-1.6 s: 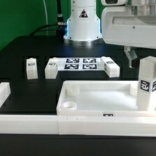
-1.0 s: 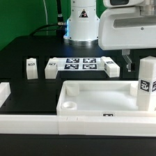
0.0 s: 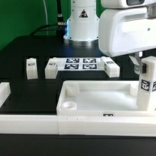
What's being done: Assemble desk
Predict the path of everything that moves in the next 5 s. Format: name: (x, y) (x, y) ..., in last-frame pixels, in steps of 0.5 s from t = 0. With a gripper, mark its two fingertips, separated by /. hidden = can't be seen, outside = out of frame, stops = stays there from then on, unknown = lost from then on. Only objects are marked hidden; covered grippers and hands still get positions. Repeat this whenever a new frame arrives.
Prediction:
white square tabletop: (109, 100) (109, 100) (109, 100) (109, 100) (109, 100) (109, 100) (109, 100) (109, 100) (109, 100) (107, 99) (100, 97)
white tagged desk leg: (149, 84) (148, 84) (148, 84) (147, 84) (148, 84) (148, 84) (148, 85) (148, 85) (149, 85) (147, 85) (139, 85)
gripper: (140, 73)/outside (142, 71)/outside (141, 70)/outside (143, 69)/(155, 72) (139, 68)/outside (134, 70)/outside (136, 73)/outside (140, 73)/outside (144, 72)/outside (142, 71)/outside (131, 71)/(147, 73)

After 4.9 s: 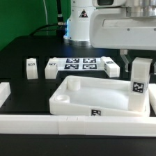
white tagged desk leg: (140, 85) (139, 84) (137, 83) stops
gripper: (134, 71)/(150, 73) (127, 71)/(142, 73) (124, 65)/outside (126, 60)/outside (126, 61)/outside (117, 60)/(146, 60) (117, 59)/(145, 59) (108, 62)/(133, 61) (108, 61)/(132, 60) (108, 61)/(130, 60) (105, 62)/(126, 61)

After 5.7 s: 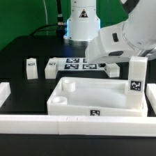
white tagged desk leg: (110, 67) (110, 67) (110, 67) (110, 67) (110, 67) (110, 67) (110, 67) (108, 60) (104, 48) (101, 45) (99, 42)
gripper: (103, 66)/(124, 64) (102, 64)/(122, 62) (104, 64)/(124, 62) (104, 66)/(124, 64) (103, 69)/(122, 67) (102, 71)/(121, 69) (108, 70)/(117, 70) (108, 68)/(117, 67) (100, 46)/(110, 45) (101, 50)/(112, 49) (97, 40)/(108, 40)

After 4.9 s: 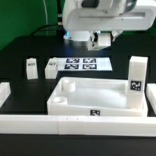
white tagged desk leg: (99, 42) (101, 43) (101, 44) (94, 44) (93, 46) (79, 47) (70, 58) (62, 60) (58, 64) (57, 68) (56, 70)
gripper: (96, 40)/(108, 40) (98, 42)/(110, 42) (96, 35)/(109, 34) (87, 31)/(101, 30) (86, 32)/(100, 31) (72, 29)/(87, 29) (64, 39)/(79, 39) (60, 42)/(75, 42) (46, 48)/(60, 48) (51, 50)/(66, 50) (48, 53)/(63, 53)

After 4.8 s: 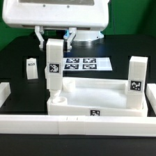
white tagged desk leg: (55, 68) (57, 71) (61, 74) (61, 77) (62, 77) (59, 77) stops
gripper: (47, 51)/(62, 51) (50, 54)/(65, 54) (55, 56)/(69, 57) (54, 60)/(69, 60) (56, 59)/(70, 60) (47, 58)/(77, 61) (38, 47)/(71, 49) (39, 44)/(72, 45) (49, 54)/(81, 51) (40, 59)/(72, 57) (49, 60)/(63, 59)

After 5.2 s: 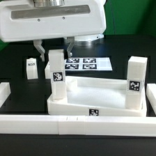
white square tabletop: (98, 97) (102, 97) (107, 96) stops
white tagged desk leg: (136, 83) (140, 82) (146, 79) stops
white tagged desk leg: (58, 77) (61, 77) (67, 77) (71, 78) (70, 78) (69, 78) stops
gripper: (49, 60)/(63, 59) (51, 60)/(65, 60) (59, 59)/(69, 61) (65, 59)/(72, 62) (58, 58)/(78, 63) (55, 60)/(85, 60) (54, 63)/(85, 59) (58, 63)/(79, 60) (61, 62)/(75, 60) (61, 61)/(74, 62) (67, 61)/(75, 64)

